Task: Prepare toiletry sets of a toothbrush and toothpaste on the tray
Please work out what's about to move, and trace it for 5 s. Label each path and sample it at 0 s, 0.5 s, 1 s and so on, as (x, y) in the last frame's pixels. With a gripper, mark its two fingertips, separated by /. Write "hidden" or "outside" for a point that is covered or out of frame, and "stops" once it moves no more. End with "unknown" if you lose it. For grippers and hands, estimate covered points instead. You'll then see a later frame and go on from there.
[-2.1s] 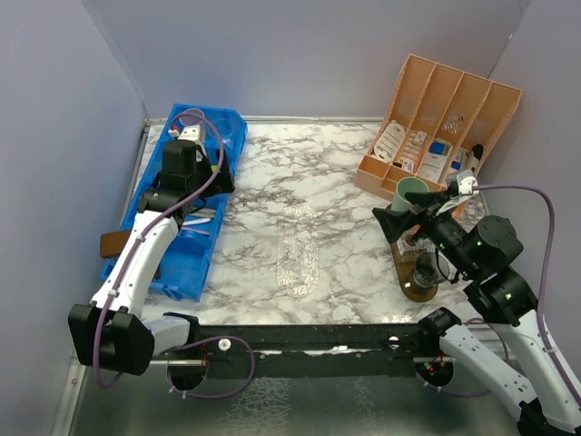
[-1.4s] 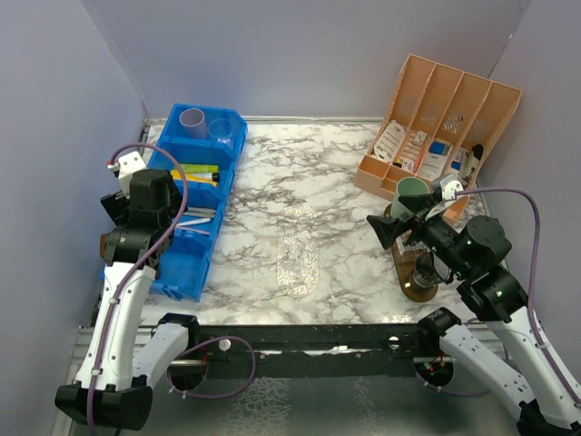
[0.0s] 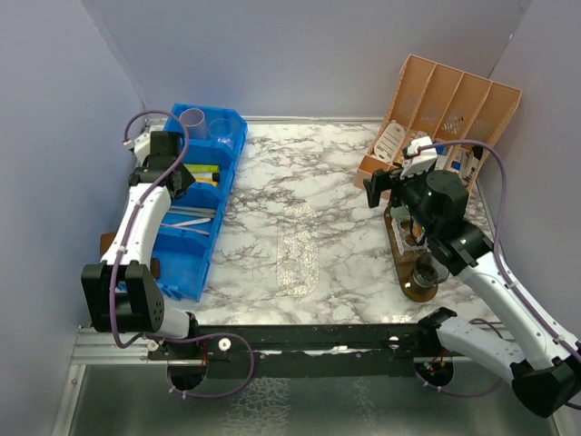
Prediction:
robot's left gripper: (168, 193)/(182, 182) (164, 210)/(170, 202) (180, 223)/(185, 214) (192, 222)/(196, 213) (197, 226)/(198, 221) (197, 226)/(199, 220) (198, 225)/(199, 221) (197, 223)/(198, 220) (192, 216)/(192, 212) (185, 200)/(186, 200) (187, 213)/(188, 206)
robot's right gripper: (365, 179)/(400, 168) (373, 170)/(409, 159) (370, 173)/(405, 161) stops

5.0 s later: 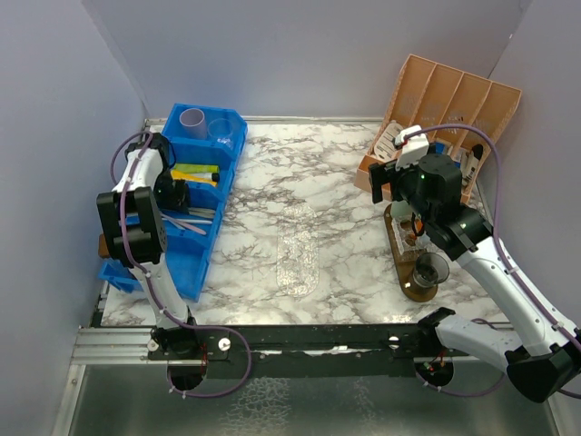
pale pinkish-white toothbrush: (182, 223) (182, 223) (182, 223) (182, 223) (182, 223) (183, 219) (185, 214) (179, 202) (182, 180) (234, 163) (308, 167)
light blue toothbrush: (186, 221) (186, 221) (186, 221) (186, 221) (186, 221) (183, 225) (180, 226) (173, 224) (171, 219) (185, 216) (184, 214)
robot's left gripper: (187, 213)/(188, 206) (183, 215)/(184, 209) (183, 216)/(185, 209) (190, 217)/(193, 208) (196, 224)/(198, 213) (200, 229)/(201, 222) (200, 224)/(200, 222) (190, 209)/(190, 207) (180, 181)/(180, 179) (248, 184)/(249, 183) (323, 182)/(324, 183)
robot's right gripper: (371, 176)/(407, 163) (373, 176)/(409, 164) (373, 176)/(409, 164) (373, 177)/(409, 165) (373, 179)/(409, 167) (374, 178)/(410, 167) (374, 178)/(411, 167) (375, 179)/(411, 167) (372, 180)/(408, 167) (360, 206)/(388, 193) (349, 202)/(366, 187)

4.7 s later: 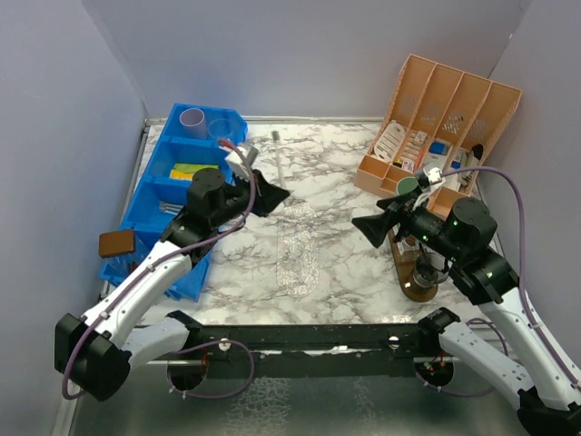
pale pinkish-white toothbrush: (279, 163) (329, 170) (335, 186) (358, 189) (380, 193) (399, 197) (399, 207) hidden hidden hidden hidden
robot's left gripper: (286, 189)/(287, 190) (330, 190)/(331, 192) (331, 209)/(332, 211) (334, 214)/(334, 216) (320, 196)/(336, 226) (288, 172)/(317, 195) (283, 173)/(313, 194) stops
robot's right gripper: (354, 218)/(376, 202) (347, 189)/(360, 177) (338, 182)/(342, 173) (335, 185)/(336, 182) (349, 189)/(349, 188) (396, 181)/(397, 180) (403, 187)/(404, 186) (403, 189)/(405, 189) (398, 196)/(399, 196) (396, 200)/(397, 200) (396, 202)/(397, 201)

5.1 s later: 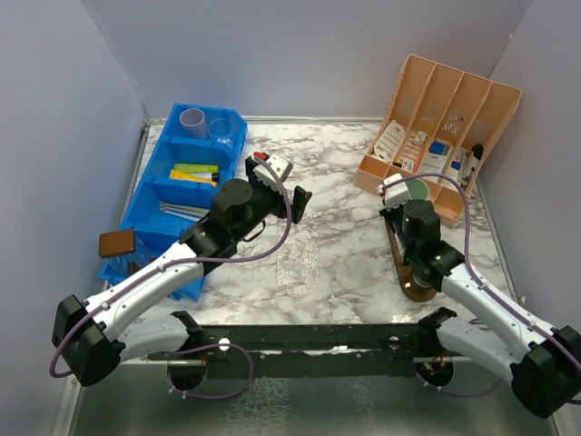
robot's left gripper: (280, 172)/(311, 192) (280, 172)/(311, 192) (279, 172)/(310, 191) (258, 171)/(292, 186) (197, 174)/(231, 166) (170, 205)/(191, 191) (180, 214)/(188, 205) (188, 217)/(192, 212) (193, 229)/(196, 222) (189, 222)/(191, 214) (189, 220)/(191, 212)
robot's right gripper: (396, 202)/(397, 201) (395, 205)/(397, 204) (395, 204)/(406, 199) (366, 200)/(394, 184) (364, 175)/(397, 171) (370, 146)/(408, 144) (360, 148)/(396, 143) (368, 134)/(406, 130) (372, 133)/(410, 129) stops

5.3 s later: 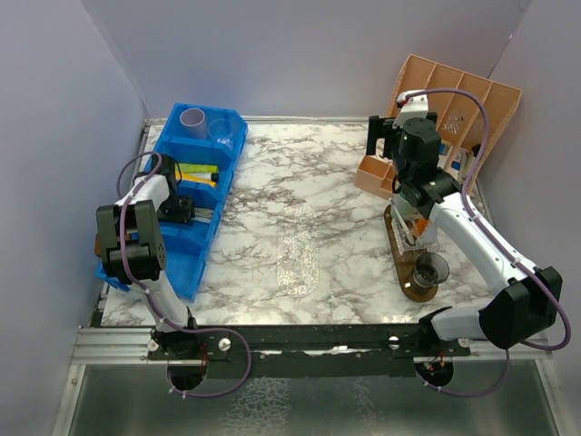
light blue toothbrush: (183, 215) (183, 215) (183, 216) (183, 221) (183, 225) (183, 225) (183, 224) (180, 219) (175, 193) (179, 165) (249, 155)
robot's left gripper: (191, 223)/(192, 216) (192, 224)/(193, 215) (193, 223)/(194, 218) (192, 228)/(194, 220) (194, 231)/(196, 220) (196, 228)/(196, 224) (195, 227)/(196, 224) (189, 221)/(189, 218) (178, 194)/(178, 191) (175, 166)/(176, 163) (257, 171)/(260, 171)
robot's right gripper: (374, 132)/(411, 129) (375, 131)/(413, 129) (377, 134)/(415, 132) (378, 136)/(416, 134) (379, 137)/(417, 135) (380, 137)/(418, 135) (381, 138)/(419, 137) (382, 141)/(420, 140) (382, 144)/(420, 143) (385, 151)/(424, 149) (391, 180)/(425, 166)

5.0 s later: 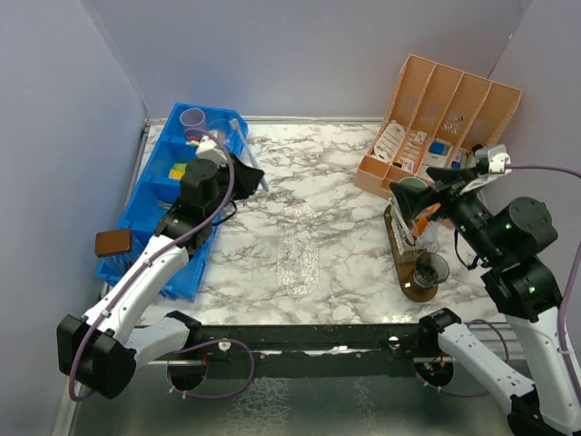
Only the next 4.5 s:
light blue toothbrush: (250, 155) (320, 158) (351, 170) (356, 184) (357, 186) (358, 187) (385, 203) (415, 227) (408, 235) hidden
robot's left gripper: (259, 172)/(262, 171) (331, 165)/(334, 167) (344, 192)/(346, 195) (347, 203)/(349, 205) (346, 201)/(348, 204) (346, 201)/(348, 204) (331, 189)/(352, 212) (317, 179)/(342, 202) stops
robot's right gripper: (390, 181)/(424, 167) (376, 192)/(404, 184) (364, 188)/(387, 176) (357, 175)/(371, 167) (356, 178)/(362, 174) (358, 176)/(358, 175) (386, 182)/(387, 181) (406, 209)/(408, 208) (402, 222)/(403, 221) (402, 223)/(403, 222)

